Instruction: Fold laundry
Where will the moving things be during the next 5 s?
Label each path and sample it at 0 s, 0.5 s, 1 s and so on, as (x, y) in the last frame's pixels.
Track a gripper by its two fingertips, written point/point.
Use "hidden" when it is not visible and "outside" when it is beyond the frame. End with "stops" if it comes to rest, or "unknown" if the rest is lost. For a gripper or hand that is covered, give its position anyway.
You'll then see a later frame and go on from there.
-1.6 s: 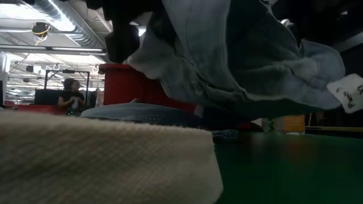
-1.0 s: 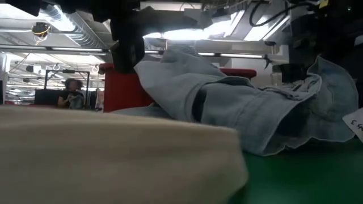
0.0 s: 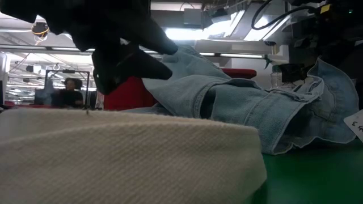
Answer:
robot's left gripper: (170, 75)/(174, 53) (164, 89)/(169, 72) (172, 94)/(177, 84) (140, 100)/(142, 97) (125, 111)/(127, 110) (122, 123)/(124, 123) (121, 128)/(123, 128) stops
robot's right gripper: (324, 76)/(323, 76) (329, 77)/(319, 76) (341, 77)/(329, 76) (335, 50)/(322, 58) (341, 24)/(318, 39) (360, 36)/(322, 42) (331, 101)/(298, 90) (314, 95)/(284, 82) (299, 120)/(274, 104) (270, 113)/(263, 106) (267, 110)/(266, 109)

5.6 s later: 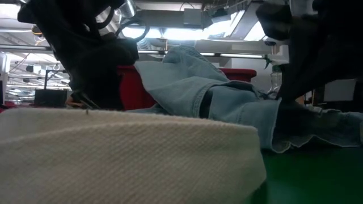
light blue jeans: (239, 107) (241, 101) (250, 91) (231, 86) (212, 81) (205, 80) (207, 81) (209, 82) (210, 83) stops
beige garment: (129, 158) (118, 158) (112, 158) (113, 158) (114, 158) (115, 157) (115, 157) (116, 157) (115, 157) (113, 157) (111, 157)
robot's left gripper: (124, 127)/(127, 127) (116, 133)/(121, 133) (119, 120)/(120, 120) (102, 31)/(102, 31) outside (58, 5)/outside (133, 17)/(135, 14) (138, 28)/(144, 15) outside (10, 22)/outside (17, 39)/(12, 27)
robot's right gripper: (281, 92)/(281, 92) (287, 58)/(286, 58) (351, 21)/(350, 21) outside outside outside outside outside outside stops

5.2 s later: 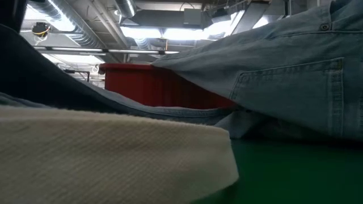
light blue jeans: (213, 84) (216, 85) (217, 84) (229, 79) (242, 79) (249, 84) (253, 86) stops
beige garment: (110, 157) (103, 157) (91, 156) stops
robot's left gripper: (8, 34)/outside outside (11, 62)/(11, 62) (121, 20)/(121, 20) (135, 34)/(135, 34) (132, 51)/(137, 52) (154, 50)/(163, 49) (156, 74)/(162, 73) (159, 59)/(164, 57) (157, 52)/(161, 51) (153, 55)/(164, 51)

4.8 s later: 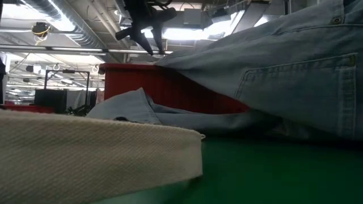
light blue jeans: (255, 86) (255, 86) (255, 86) (255, 86) (258, 80) (243, 79) (228, 78) (214, 78) (205, 83) (196, 88) (186, 97)
beige garment: (93, 155) (93, 155) (93, 155) (93, 155) (93, 155) (90, 156) (87, 156) (82, 157) (65, 162) (49, 167) hidden
robot's left gripper: (154, 55)/(163, 52) (153, 56)/(164, 52) (158, 68)/(169, 64) (167, 65)/(168, 64) (170, 28)/(170, 28) outside outside outside outside outside outside

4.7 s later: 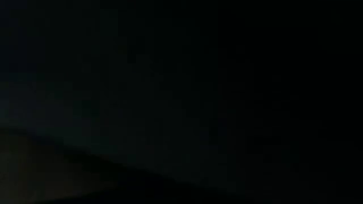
light blue jeans: (193, 91) (181, 102) stops

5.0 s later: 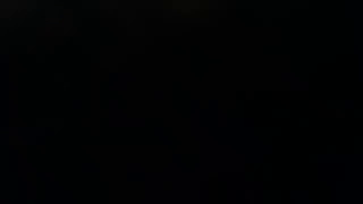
beige garment: hidden hidden hidden hidden hidden (91, 158) (106, 154) (111, 153) stops
robot's left gripper: outside outside (171, 15)/(179, 4) (206, 42)/(212, 36) (207, 78)/(213, 76) (200, 103)/(205, 102) (185, 118)/(190, 119) (198, 112)/(203, 112) (201, 101)/(207, 103) (193, 114)/(198, 115) (182, 113)/(182, 113)
robot's right gripper: outside outside outside/(362, 40) outside outside (347, 136)/(349, 136) (335, 133)/(339, 133) stops

